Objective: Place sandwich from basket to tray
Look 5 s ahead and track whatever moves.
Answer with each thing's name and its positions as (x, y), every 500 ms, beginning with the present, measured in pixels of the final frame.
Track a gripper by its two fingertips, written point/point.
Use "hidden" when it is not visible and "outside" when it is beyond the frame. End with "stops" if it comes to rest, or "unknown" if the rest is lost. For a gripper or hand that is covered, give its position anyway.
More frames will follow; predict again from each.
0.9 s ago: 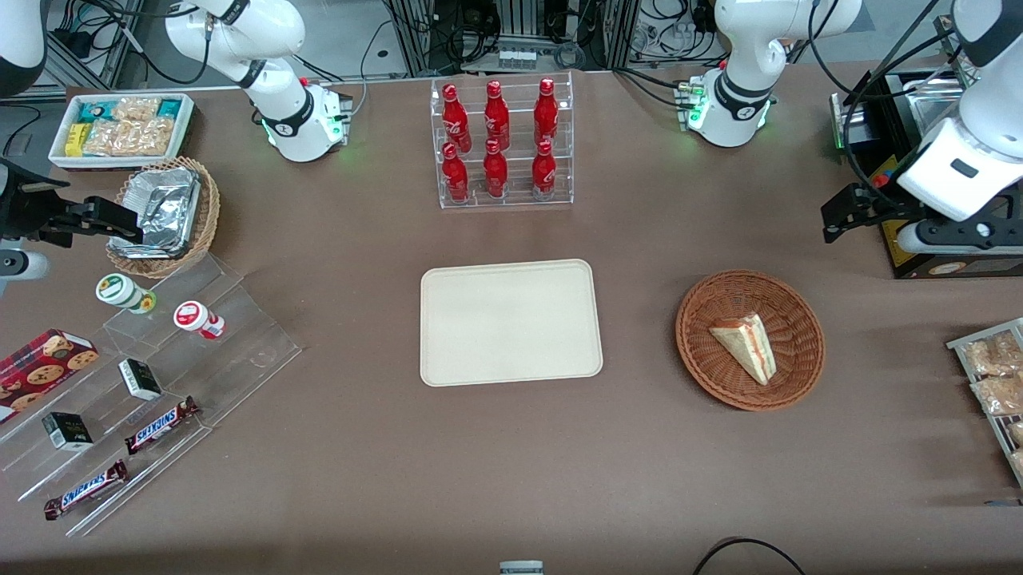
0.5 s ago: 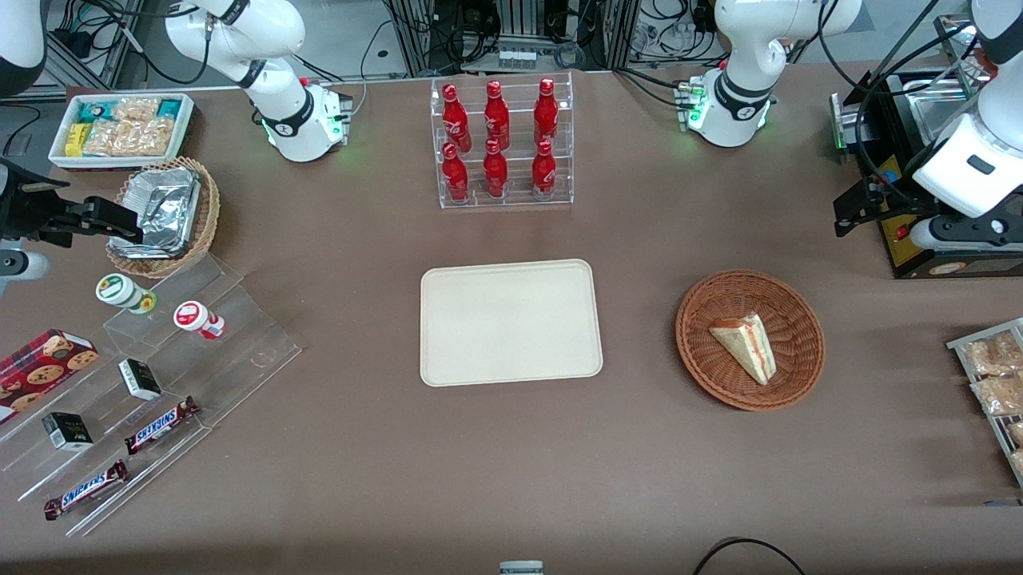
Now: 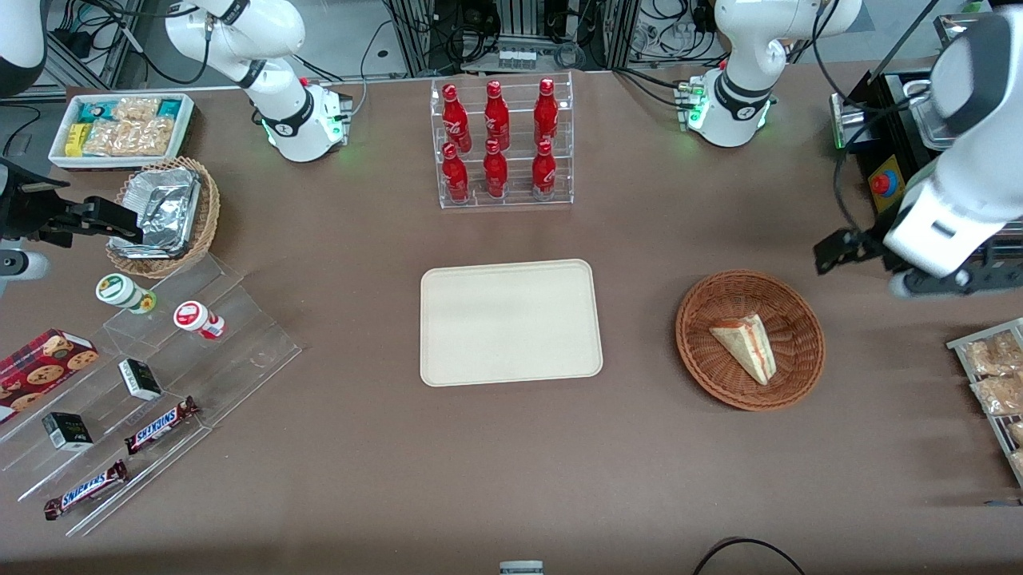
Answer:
triangular sandwich: (746, 345) (746, 345) (746, 345) (746, 345) (746, 345) (746, 347) (709, 336) (655, 317) (576, 320) (521, 315) (509, 310)
gripper: (820, 271)/(881, 266) (778, 329)/(826, 313) (738, 334)/(779, 314) (739, 336)/(777, 317) (735, 341)/(772, 322) (740, 340)/(758, 330) (748, 312)/(756, 308) (653, 287)/(661, 285) (573, 294)/(581, 293) (514, 296)/(521, 296) (506, 293)/(513, 294)

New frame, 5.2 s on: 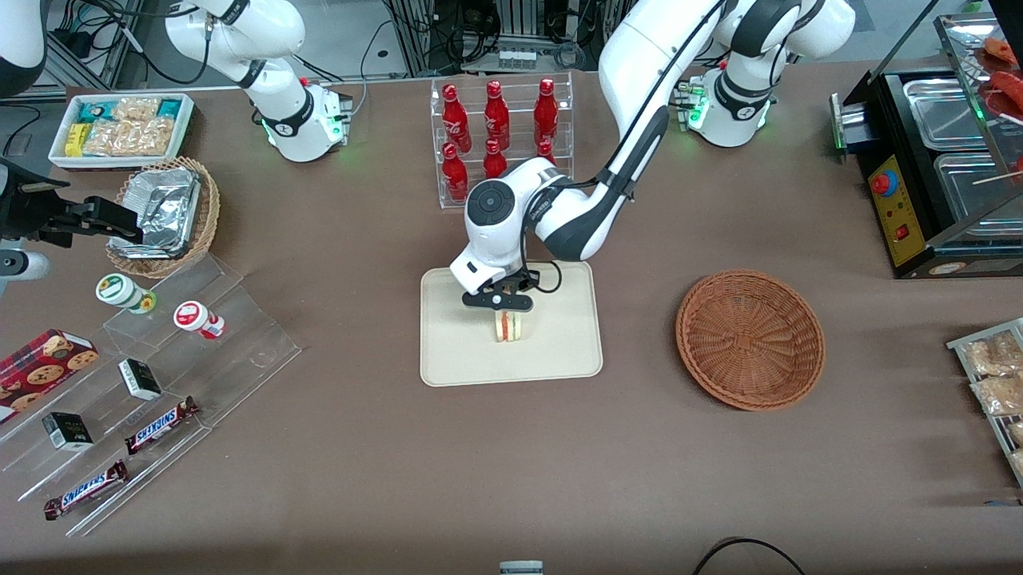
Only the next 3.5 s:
gripper: (506, 293)/(513, 293) (500, 294)/(520, 295) (488, 297)/(535, 296) (576, 280)/(631, 272) (689, 261)/(749, 256) (796, 246)/(862, 245) (830, 235)/(896, 234) (848, 241)/(915, 238)

